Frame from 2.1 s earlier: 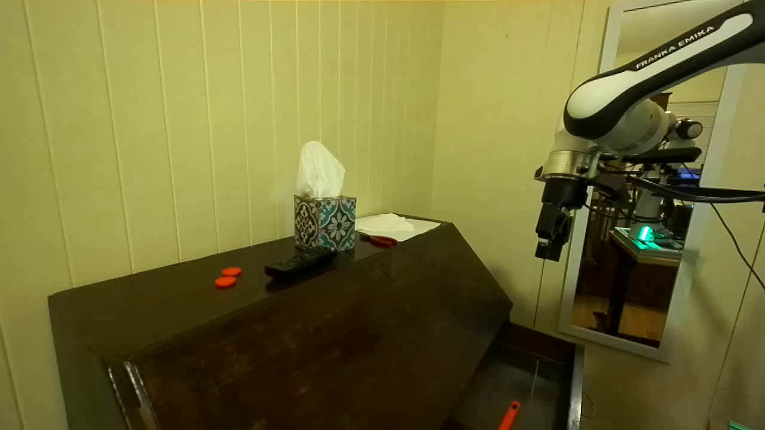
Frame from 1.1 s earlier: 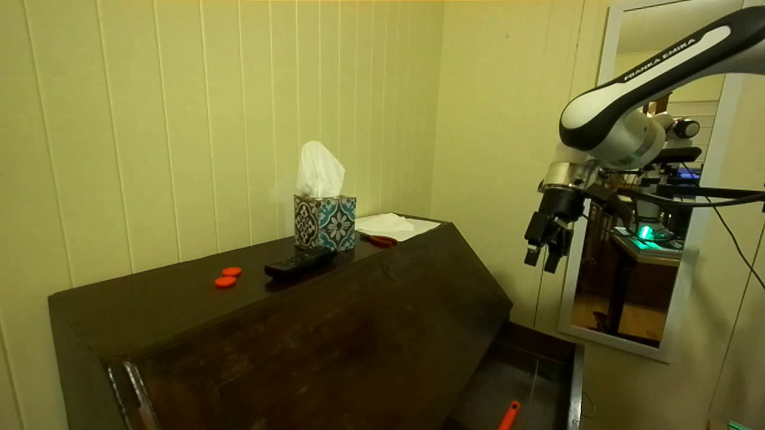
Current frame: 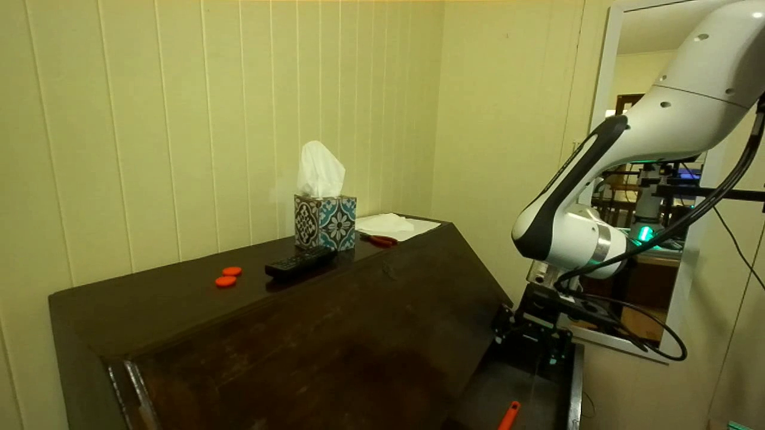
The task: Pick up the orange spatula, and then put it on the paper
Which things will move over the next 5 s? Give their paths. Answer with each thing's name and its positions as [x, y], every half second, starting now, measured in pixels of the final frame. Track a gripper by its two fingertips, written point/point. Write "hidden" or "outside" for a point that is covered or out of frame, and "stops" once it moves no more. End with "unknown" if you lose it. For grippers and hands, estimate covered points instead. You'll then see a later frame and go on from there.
gripper: [540, 371]/[500, 355] [541, 371]/[500, 356] [545, 381]/[505, 362] [539, 406]/[500, 384] [524, 420]/[486, 399] [520, 427]/[481, 407] [520, 428]/[481, 408] [511, 429]/[482, 415] outside/[487, 424] outside outside

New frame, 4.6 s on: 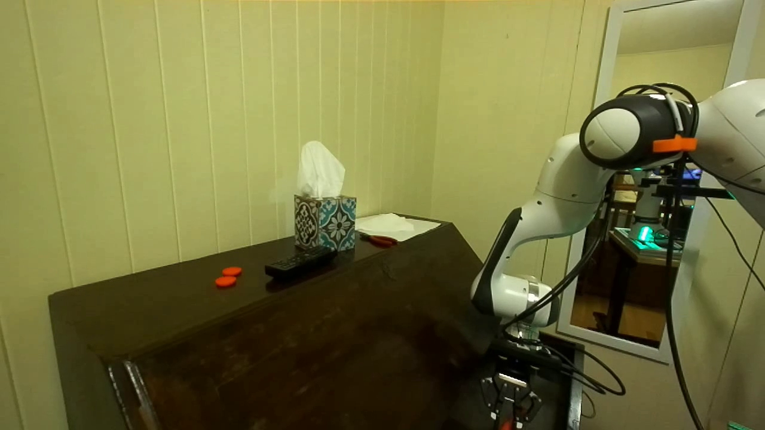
orange spatula: [503, 428] [507, 428] [507, 428] [508, 418] [512, 401] [515, 323] [491, 256] [473, 231] [454, 226] [407, 208] [392, 203]
gripper: outside outside outside outside/[497, 427] [519, 403]/[509, 399] [522, 325]/[513, 320] [491, 248]/[482, 245] [479, 232]/[470, 229] [462, 225]/[453, 222] [418, 210]/[411, 206] [403, 206]/[398, 202]

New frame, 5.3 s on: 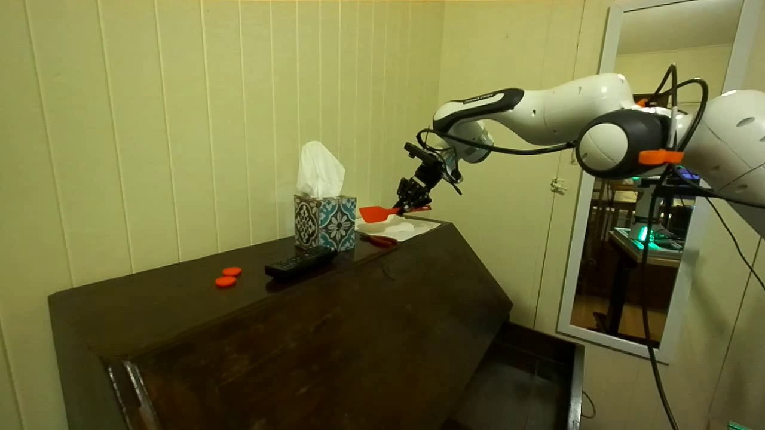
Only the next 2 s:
orange spatula: [392, 211] [395, 229] stops
gripper: [400, 216]/[396, 212] [404, 226]/[399, 222] [405, 208]/[387, 197] [442, 183]/[410, 173] [465, 159]/[432, 153]

